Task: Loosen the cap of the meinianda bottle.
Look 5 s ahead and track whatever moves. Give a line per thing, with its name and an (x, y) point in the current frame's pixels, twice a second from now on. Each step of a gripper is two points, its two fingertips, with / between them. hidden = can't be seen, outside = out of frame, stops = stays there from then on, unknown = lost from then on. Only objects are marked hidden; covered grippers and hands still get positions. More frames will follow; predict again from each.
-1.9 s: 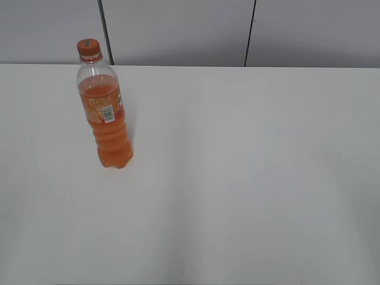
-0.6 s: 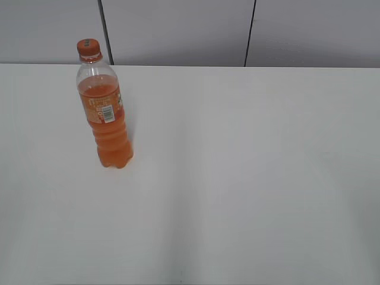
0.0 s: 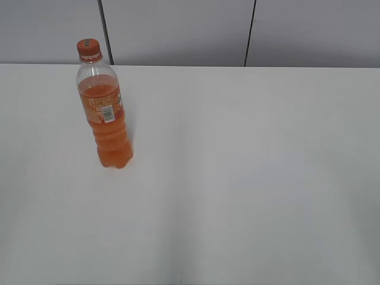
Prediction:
orange soda bottle: (105, 110) (105, 110) (105, 110) (105, 110) (105, 110) (105, 110) (105, 110) (105, 110) (105, 110) (112, 112) (125, 118)
orange bottle cap: (88, 48) (88, 48) (88, 48) (88, 48) (88, 48) (88, 48) (88, 48) (88, 48) (88, 48) (96, 50) (111, 55)
robot's left gripper: outside outside outside outside (32, 108)/(67, 131) (86, 129)/(111, 147) (84, 129)/(109, 145) (98, 116)/(122, 131) (105, 118)/(127, 132) (107, 119)/(123, 129) (119, 122)/(134, 133)

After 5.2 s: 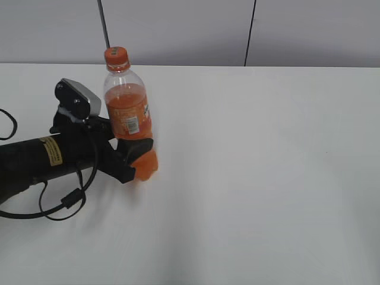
orange soda bottle: (131, 120) (174, 129) (210, 124) (216, 134) (218, 138) stops
orange bottle cap: (116, 56) (166, 63) (211, 59) (220, 72) (223, 78) stops
robot's left gripper: (136, 129)/(150, 141) (177, 136)/(190, 152) (211, 133)/(224, 151) (215, 141)/(228, 158) (218, 146)/(230, 164) stops
robot's right gripper: outside outside outside outside outside outside outside (351, 20)/outside (258, 48)/(288, 44) (223, 74)/(252, 68) (213, 78)/(241, 71)

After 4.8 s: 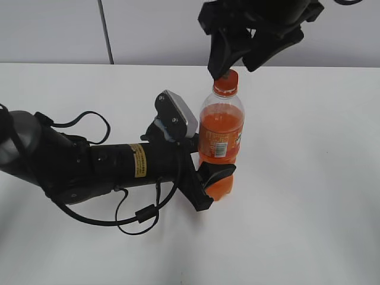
orange bottle cap: (226, 79) (226, 79) (226, 79) (226, 79) (224, 76) (216, 44) hidden hidden hidden (373, 80) (353, 131)
robot's right gripper: (217, 72)/(245, 66) (213, 82)/(237, 75) (216, 83)/(232, 78) (227, 88)/(223, 72) (229, 87)/(221, 71) (220, 58)/(213, 41) (224, 5)/outside outside outside (375, 58)/outside (341, 134)/(357, 135)

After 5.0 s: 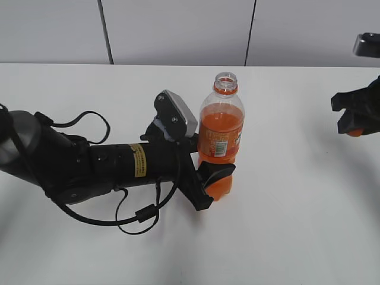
orange soda bottle: (220, 139) (220, 139) (220, 139) (220, 139) (219, 138) (218, 137) (212, 135) stops
orange bottle cap: (354, 129) (333, 154) (325, 161) (322, 163) stops
robot's left gripper: (218, 148)/(231, 166) (218, 148)/(231, 166) (218, 148)/(231, 166) (218, 148)/(231, 166) (214, 149)/(229, 170) (200, 148)/(218, 175) (182, 143)/(199, 169) (137, 150)/(154, 177) (96, 127)/(118, 151) (20, 77)/(51, 91) outside/(14, 76)
robot's right gripper: (343, 131)/(359, 132) (323, 155)/(338, 156) (318, 162)/(332, 162) (313, 162)/(337, 163) (309, 165)/(340, 167) (317, 133)/(349, 135) (327, 107)/(361, 110) (338, 87)/(374, 89) (355, 66)/outside (370, 30)/outside outside

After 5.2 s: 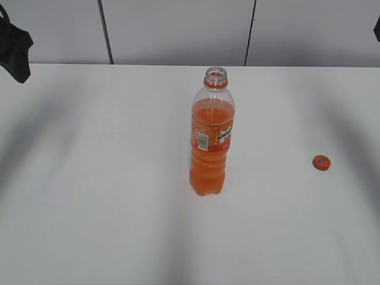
robot's left gripper: outside/(18, 71) outside outside outside outside stops

